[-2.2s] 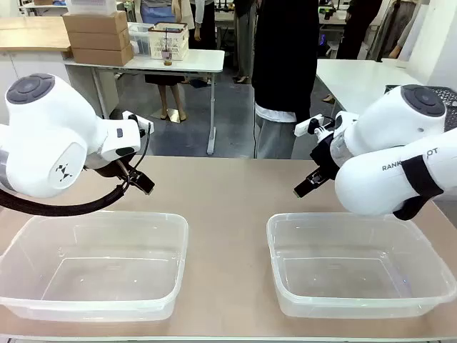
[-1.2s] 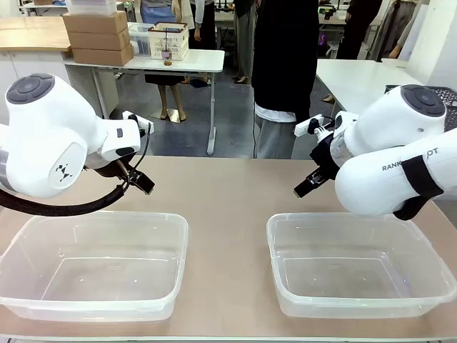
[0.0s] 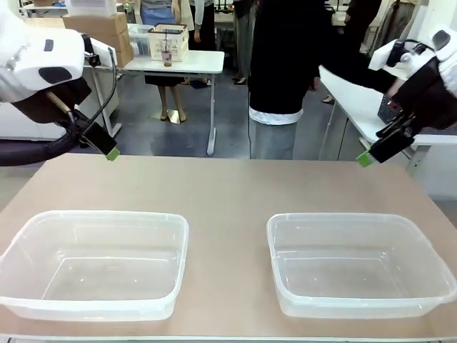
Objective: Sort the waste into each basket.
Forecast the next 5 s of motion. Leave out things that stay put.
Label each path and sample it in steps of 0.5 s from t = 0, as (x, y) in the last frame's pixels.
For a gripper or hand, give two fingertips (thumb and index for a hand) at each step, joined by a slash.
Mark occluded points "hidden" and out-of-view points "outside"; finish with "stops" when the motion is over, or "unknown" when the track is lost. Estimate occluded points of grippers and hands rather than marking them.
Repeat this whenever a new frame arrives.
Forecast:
dark grey perforated basket: (413, 103) (413, 103) (405, 108) (395, 136) (386, 177) stops
crushed red can: hidden hidden (393, 109) (390, 130) (384, 165) (384, 165) (384, 167) (384, 168) hidden hidden hidden
crushed red can: hidden hidden (366, 95) (362, 115) (356, 149) (356, 149) hidden hidden hidden hidden hidden
hand on the left: (401, 94)/(398, 104) (403, 94)/(403, 107) (371, 89)/(375, 103) (346, 107)/(349, 122) (336, 138)/(334, 156) (291, 125)/(293, 139) (322, 135)/(322, 147) (354, 145)/(352, 155) (359, 145)/(356, 155) outside outside
hand on the right: (318, 84)/(315, 91) outside (392, 89)/(408, 85) (393, 111)/(409, 109) (396, 149)/(412, 148) (402, 108)/(422, 129) outside outside outside outside outside
robot's left gripper: (111, 155)/(82, 133) (86, 126)/(78, 126) (22, 72)/(31, 105) (18, 79)/(31, 111) (19, 80)/(31, 111) (19, 83)/(29, 113) outside outside outside (10, 183)/outside (11, 185)/outside
robot's right gripper: (380, 139)/(360, 160) (423, 122)/(433, 125) outside outside outside outside (354, 177)/(343, 171) (302, 214)/(285, 225) (266, 215)/(239, 226) (197, 255)/(157, 271) (201, 257)/(160, 271)

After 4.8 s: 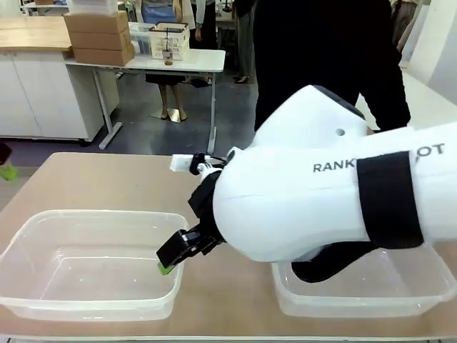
clear plastic bin: (91, 264) (91, 264) (91, 264) (91, 264) (91, 264) (86, 263) (84, 261) (89, 244) (99, 206) (110, 183) (133, 193)
hand on the left: outside (382, 148)/(386, 163) (369, 141)/(370, 154) outside outside outside outside outside (369, 152)/(368, 168) (371, 150)/(368, 165) (376, 161)/(377, 177)
hand on the right: outside (393, 138)/(399, 146) (375, 146)/(388, 152) outside outside outside (394, 163)/(405, 170) (376, 154)/(395, 165) (364, 143)/(384, 161) (367, 144)/(377, 161) (370, 146)/(388, 162)
robot's left gripper: (9, 178)/outside (14, 218)/outside (15, 245)/outside (20, 250)/outside (15, 256)/(9, 256) (17, 253)/(13, 253) (19, 253)/(17, 253) (19, 238)/(16, 238) (23, 192)/(21, 193) (28, 183)/(26, 183) (52, 189)/(49, 190)
robot's right gripper: (199, 254)/(159, 269) (205, 254)/(162, 264) (207, 245)/(164, 251) (198, 264)/(155, 272) (186, 265)/(163, 269) (185, 267)/(167, 270) (175, 266)/(172, 266) (181, 249)/(179, 249) (211, 197)/(208, 198) (214, 187)/(210, 187) (233, 179)/(230, 179)

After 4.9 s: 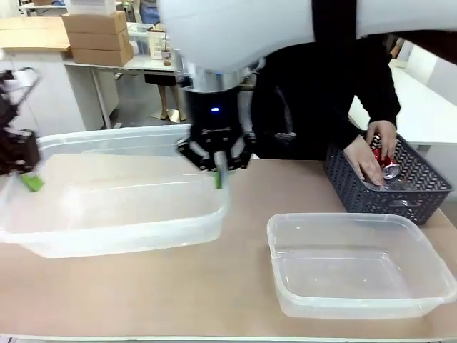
clear plastic bin: (116, 191) (193, 196) (223, 194) (227, 190) stops
crushed red can: (384, 164) (389, 168) (389, 169) (387, 168) (378, 163) (368, 153) hidden (231, 133) (235, 177) (237, 188) (238, 187)
crushed red can: (386, 164) (370, 159) hidden hidden hidden (355, 152) (355, 152) (355, 152) (356, 149) (359, 145) hidden
plastic bottle with purple label: (377, 179) (380, 181) (386, 182) stops
hand on the left: (379, 166)/(383, 184) (368, 143)/(361, 156) outside (365, 148)/(361, 162) (366, 144)/(360, 155) (367, 139)/(360, 148) outside (243, 121)/(232, 139) (257, 127)/(243, 135) (307, 115)/(305, 129) (297, 115)/(294, 128)
hand on the right: (368, 144)/(383, 159) (376, 154)/(400, 173) (373, 155)/(391, 177) (379, 151)/(395, 163) (380, 155)/(394, 171) (380, 158)/(398, 180) outside (358, 138)/(376, 153) (363, 141)/(379, 152) (370, 141)/(380, 152) outside
robot's left gripper: (37, 188)/(35, 188) (114, 198)/(112, 198) (148, 184)/(146, 184) (152, 180)/(149, 181) stops
robot's right gripper: (223, 184)/(220, 184) (278, 185)/(275, 185) (305, 197)/(302, 197) stops

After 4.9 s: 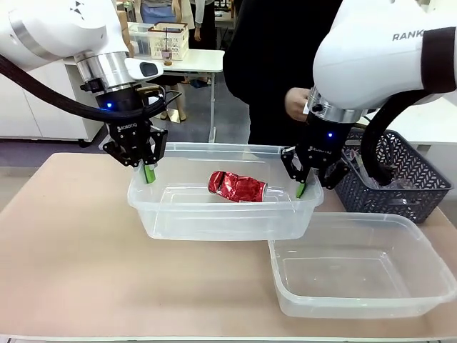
clear plastic bin: (226, 191) (226, 191) (226, 191) (226, 191) (226, 191) (226, 191) (226, 191) (226, 191) (227, 161) (224, 145) (222, 136)
crushed red can: (238, 187) (238, 187) (238, 187) (238, 187) (239, 188) (243, 186) (246, 184) (246, 184) (248, 156) (243, 141) (241, 133)
crushed red can: hidden (227, 175) (204, 189) (192, 195) (193, 195) (192, 195) (190, 196) (191, 195) (194, 166) (190, 149) (192, 141)
crushed black can: (363, 164) (361, 161) (361, 139) (331, 107) (272, 137) (240, 185) (237, 197) (237, 197) (239, 167) (234, 153) (232, 146)
hand on the left: (313, 104)/(312, 117) (232, 159)/(224, 171) (284, 124)/(282, 138) (308, 97)/(309, 112) (275, 130)/(259, 145) (254, 130)/(241, 142) (235, 111)/(236, 126) (201, 111)/(209, 130) (182, 106)/(196, 132) (179, 100)/(191, 130) (181, 96)/(191, 127)
hand on the right: outside (348, 146)/(356, 157) (364, 128)/(377, 141) outside outside outside outside outside (283, 105)/(264, 137) (281, 105)/(264, 135) (281, 104)/(266, 132)
robot's left gripper: (152, 181)/(150, 181) (152, 181)/(150, 181) (152, 181)/(150, 181) (152, 181)/(150, 181) (152, 181)/(150, 181) (152, 181)/(150, 181) (152, 181)/(150, 181) (152, 181)/(150, 181) (157, 162)/(155, 162) (166, 127)/(164, 128) (165, 129)/(163, 129)
robot's right gripper: (302, 196)/(299, 196) (302, 196)/(299, 196) (302, 196)/(299, 196) (302, 196)/(299, 196) (302, 196)/(299, 196) (302, 196)/(299, 196) (302, 196)/(299, 196) (302, 196)/(299, 196) (301, 174)/(298, 174) (289, 142)/(286, 142) (287, 143)/(284, 143)

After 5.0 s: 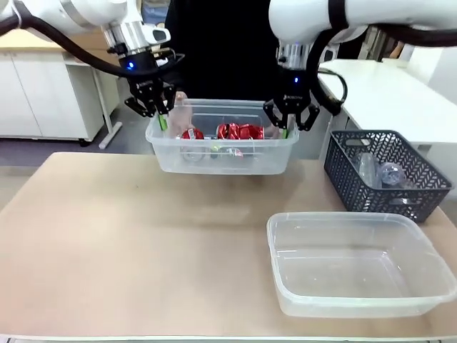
clear plastic bin: (222, 136) (222, 136) (223, 138) (224, 141) (225, 143) (224, 145) (224, 144) (224, 142) (212, 138) (192, 132) (151, 135)
crushed red can: (241, 133) (240, 133) (240, 135) (241, 137) (241, 140) (240, 142) (240, 142) (238, 139) (227, 135) hidden hidden
crushed black can: (232, 146) (231, 146) (232, 148) (233, 149) (233, 151) (233, 152) (232, 152) (230, 150) (221, 146) hidden hidden
hand on the left: (181, 96)/(191, 127) (181, 95)/(191, 126) (181, 97)/(195, 129) (182, 100)/(199, 131) (183, 102)/(202, 133) (183, 105)/(203, 134) (183, 105)/(203, 133) (182, 105)/(202, 131) outside outside outside
hand on the right: (281, 104)/(266, 132) (281, 104)/(264, 130) (282, 106)/(264, 132) (283, 108)/(264, 133) (283, 110)/(264, 135) (282, 111)/(262, 135) (279, 111)/(262, 135) (273, 108)/(260, 133) (260, 105)/(248, 129) (249, 100)/(239, 123) (208, 137)/(197, 150)
robot's left gripper: (165, 129)/(163, 129) (165, 129)/(163, 129) (177, 119)/(147, 126) (173, 114)/(144, 120) (173, 113)/(141, 121) (174, 112)/(142, 120) (162, 96)/(129, 103) (115, 148)/(79, 151) (134, 156)/(96, 158) (266, 229)/(221, 226) (282, 231)/(236, 228)
robot's right gripper: (287, 143)/(284, 143) (287, 142)/(284, 142) (306, 135)/(271, 132) (312, 128)/(279, 123) (310, 132)/(275, 127) (310, 132)/(275, 126) (330, 124)/(293, 114) (414, 181)/(373, 160) (412, 174)/(371, 156) outside/(431, 203) outside/(452, 228)

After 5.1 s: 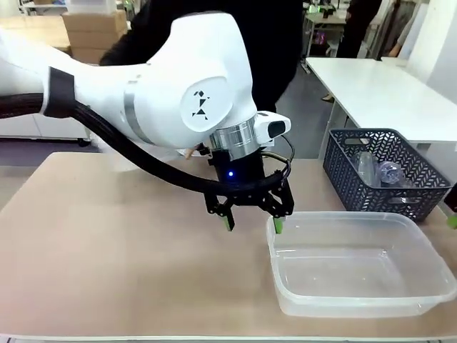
clear plastic bin: (141, 136) (63, 174) stops
clear plastic bin: (357, 264) (357, 264) (357, 264) (357, 264) (366, 265) (366, 264) (370, 258) (335, 228) (261, 197) (227, 189) (226, 189)
plastic bottle with purple label: (391, 175) (391, 175) (391, 175) (391, 175) (391, 175) (386, 178) (378, 177) hidden (377, 179) (375, 178) (373, 177)
hand on the left: outside outside outside outside (314, 95)/(319, 104) (391, 161)/(393, 177) (380, 159)/(383, 174) (373, 154)/(374, 170) (376, 160)/(377, 176) (370, 158)/(372, 177) (360, 150)/(362, 171)
hand on the right: (198, 146)/(186, 157) outside (296, 152)/(298, 159) (297, 151)/(298, 160) (371, 106)/(378, 119) (371, 139)/(379, 152) (381, 165)/(404, 176) outside (378, 159)/(389, 174) (374, 158)/(386, 174) (370, 156)/(383, 174)
robot's left gripper: (283, 233)/(237, 229) (305, 269)/(260, 262) (300, 278)/(256, 273) (291, 272)/(268, 271) (283, 268)/(279, 268) (287, 265)/(284, 265) (285, 256)/(282, 256) (240, 209)/(237, 209) (145, 180)/(142, 180) (136, 182)/(133, 183) (143, 185)/(140, 185)
robot's right gripper: outside/(450, 228) outside/(423, 234) (452, 254)/(417, 257) (444, 258)/(422, 259) (440, 257)/(427, 257) (425, 261)/(423, 261) (436, 262)/(434, 262) (425, 230)/(423, 230) (336, 195)/(334, 195) (313, 183)/(311, 183) (309, 182)/(307, 182)

